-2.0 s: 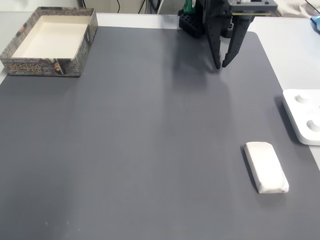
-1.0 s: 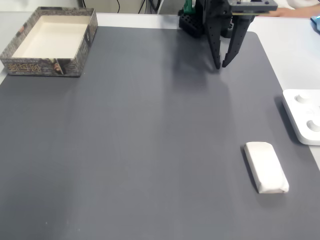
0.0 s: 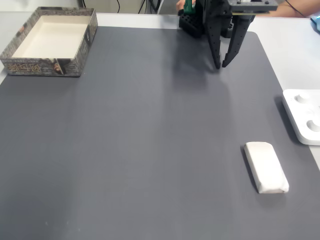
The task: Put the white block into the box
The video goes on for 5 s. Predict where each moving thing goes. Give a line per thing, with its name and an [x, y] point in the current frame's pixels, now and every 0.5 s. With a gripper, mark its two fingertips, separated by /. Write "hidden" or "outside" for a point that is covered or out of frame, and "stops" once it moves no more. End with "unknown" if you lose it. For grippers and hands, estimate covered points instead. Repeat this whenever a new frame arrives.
black robot gripper: [218, 68]/[223, 67] [219, 66]/[224, 64] [219, 63]/[225, 61] [225, 65]/[231, 64] [238, 75]/[245, 73] [250, 88]/[258, 86] [258, 114]/[266, 112] [265, 140]/[274, 139] [266, 146]/[275, 145] [268, 151]/[277, 151] [270, 157]/[278, 157]

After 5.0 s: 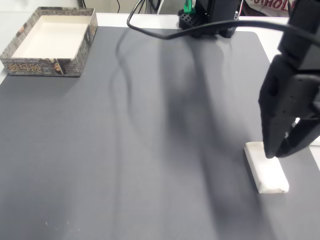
black robot gripper: [270, 157]/[278, 157] [269, 159]/[284, 157] [262, 159]/[291, 155] [253, 158]/[292, 154] [251, 158]/[296, 152] [250, 158]/[302, 151] [248, 161]/[300, 153] [245, 164]/[294, 157] [246, 165]/[291, 158] [246, 167]/[289, 160] [245, 167]/[284, 161]

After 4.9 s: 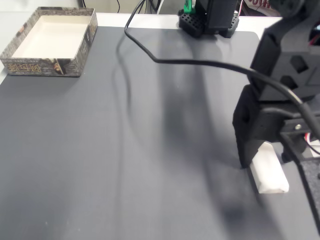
white block: [266, 167] [266, 167] [263, 170] [263, 170] [263, 160] [262, 133] [244, 96] [198, 49] [131, 18] [81, 9] [59, 18]
black robot gripper: [245, 167]/[285, 161] [245, 167]/[281, 162] [247, 167]/[275, 163] [247, 167]/[274, 163] [246, 157]/[274, 152] [244, 131]/[274, 124] [225, 94]/[255, 88] [182, 48]/[214, 47] [121, 15]/[147, 19] [74, 4]/[96, 11] [52, 11]/[74, 19]

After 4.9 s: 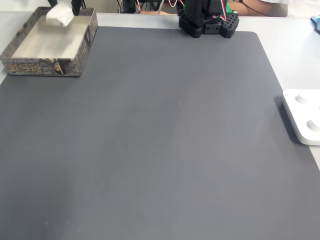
white block: [61, 14] [54, 31] [52, 37] [52, 43] [55, 46] stops
black robot gripper: [54, 7]/[75, 15] [46, 25]/[66, 33] [44, 32]/[64, 39] [44, 37]/[64, 43] [46, 40]/[73, 43] [35, 26]/[72, 31] [31, 6]/[72, 13] outside outside outside outside

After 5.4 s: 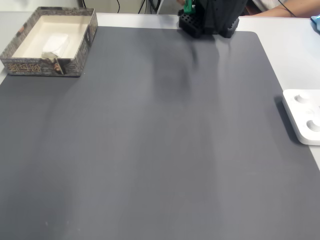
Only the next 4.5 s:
black robot gripper: [219, 32]/[225, 30] [218, 40]/[223, 39] [218, 56]/[223, 54] [217, 65]/[223, 63] [216, 68]/[222, 66] stops

